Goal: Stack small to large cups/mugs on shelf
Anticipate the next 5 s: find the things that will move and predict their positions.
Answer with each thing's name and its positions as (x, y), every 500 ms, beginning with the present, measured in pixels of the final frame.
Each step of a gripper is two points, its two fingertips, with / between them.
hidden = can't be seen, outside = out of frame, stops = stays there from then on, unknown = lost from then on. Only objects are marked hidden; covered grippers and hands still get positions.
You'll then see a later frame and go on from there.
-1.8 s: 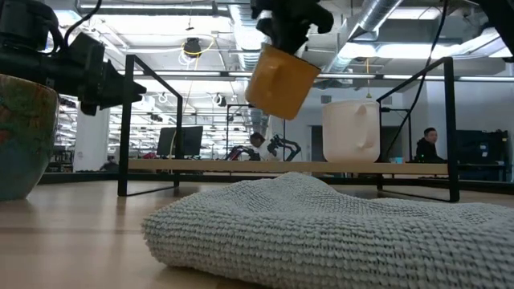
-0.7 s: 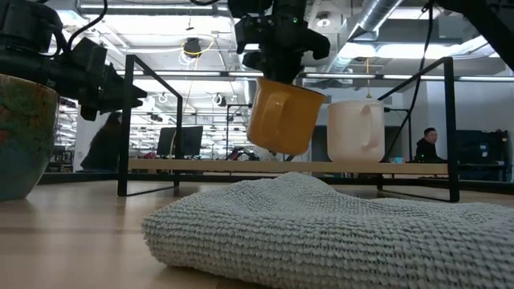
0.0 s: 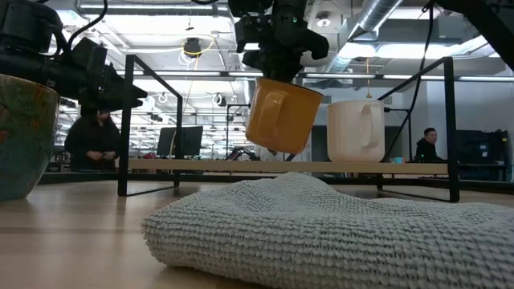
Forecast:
yellow mug: (283, 116) (278, 111) (275, 124) (275, 125) (275, 125) (274, 126) stops
robot's right gripper: (271, 102)/(270, 102) (265, 98)/(263, 98) (263, 114)/(261, 114) (263, 116)/(260, 116) (262, 116)/(259, 116) (264, 117)/(259, 116) (260, 117)/(250, 114) (245, 79)/(237, 77) (233, 38)/(225, 48) (223, 44)/(216, 60) (236, 88)/(232, 103)

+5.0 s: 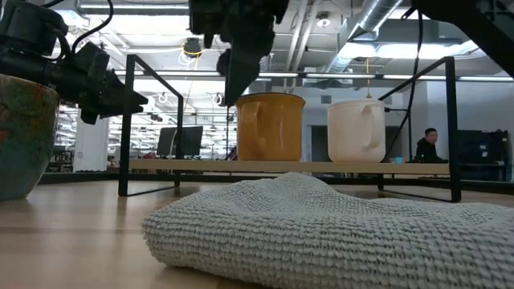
robot's left gripper: (143, 109)/(146, 103) (143, 109)/(146, 103) (143, 109)/(146, 103) (143, 109)/(146, 103) (143, 109)/(146, 103) (143, 110)/(146, 103) (143, 110)/(146, 103) (143, 109)/(146, 103) (143, 109)/(146, 103) (143, 94)/(147, 88) (143, 15)/(140, 2)
robot's right gripper: (236, 88)/(232, 103) (261, 100)/(255, 112) (272, 101)/(265, 113) (250, 81)/(245, 96) (220, 16)/(225, 31) outside/(265, 3) outside (358, 4)/(362, 14) (386, 37)/(391, 48) (399, 42)/(405, 54) (398, 43)/(405, 54)

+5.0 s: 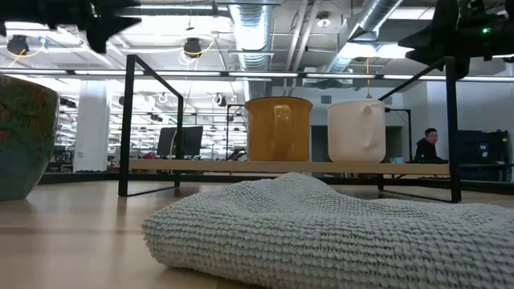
teal and brown glazed mug: (19, 136) (19, 136) (19, 136) (19, 136) (19, 136) (19, 136) (21, 136) (23, 136) (24, 136) (27, 136) (47, 63)
robot's left gripper: (143, 15)/(140, 2) (133, 9)/outside (97, 20)/(84, 3) (72, 45)/(54, 27) (52, 71)/(31, 56) (51, 99)/(27, 87) (48, 119)/(28, 112) (40, 119)/(21, 110) (30, 115)/(29, 114) (36, 114)/(36, 113) (63, 58)/(63, 58)

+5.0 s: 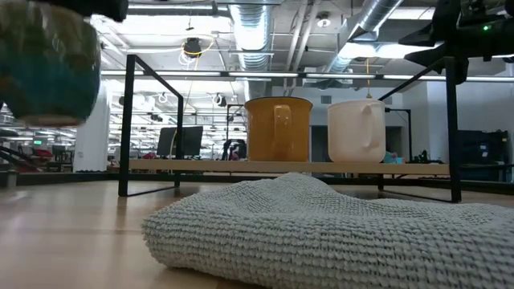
teal and brown glazed mug: (47, 63) (128, 0) (167, 26) (196, 50) (210, 72) (210, 90) (210, 97) (210, 104) (203, 116) (205, 119) (207, 119)
robot's left gripper: (63, 58)/(63, 58) outside (170, 22)/(170, 21) (201, 51)/(201, 51) (205, 68)/(205, 68) (205, 83)/(205, 83) (206, 96)/(206, 96) (205, 97)/(205, 97) (202, 104)/(202, 104) (198, 108)/(198, 108) (201, 108)/(201, 108)

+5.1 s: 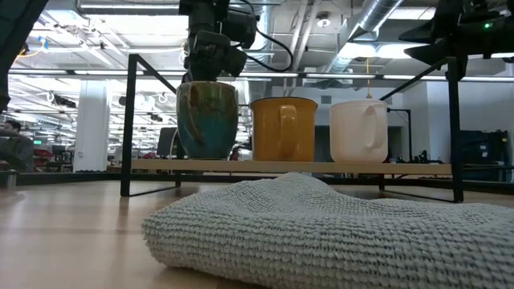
robot's left gripper: (201, 108)/(201, 108) (199, 113)/(199, 113) (199, 113)/(199, 113) (198, 112)/(198, 111) (199, 110)/(200, 108) (198, 109)/(198, 108) (198, 110)/(198, 108) (197, 111)/(199, 106) (200, 106)/(203, 99) (207, 34)/(210, 29) outside

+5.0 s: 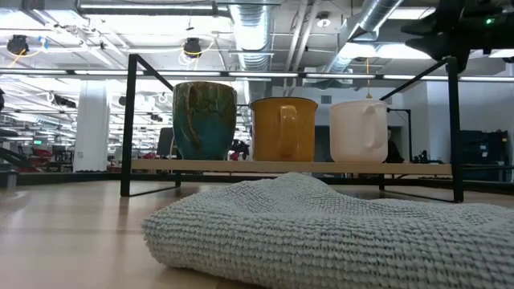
robot's left gripper: outside (150, 28)/(152, 22) (131, 51)/(133, 45) (130, 69)/(133, 64) (135, 87)/(137, 81) (135, 87)/(138, 81) stops
robot's right gripper: (400, 30)/(405, 45) (401, 30)/(406, 42) (397, 44)/(403, 54) (399, 54)/(405, 64) (396, 60)/(403, 70) (394, 68)/(401, 79) (392, 80)/(400, 90) (393, 90)/(402, 97) stops

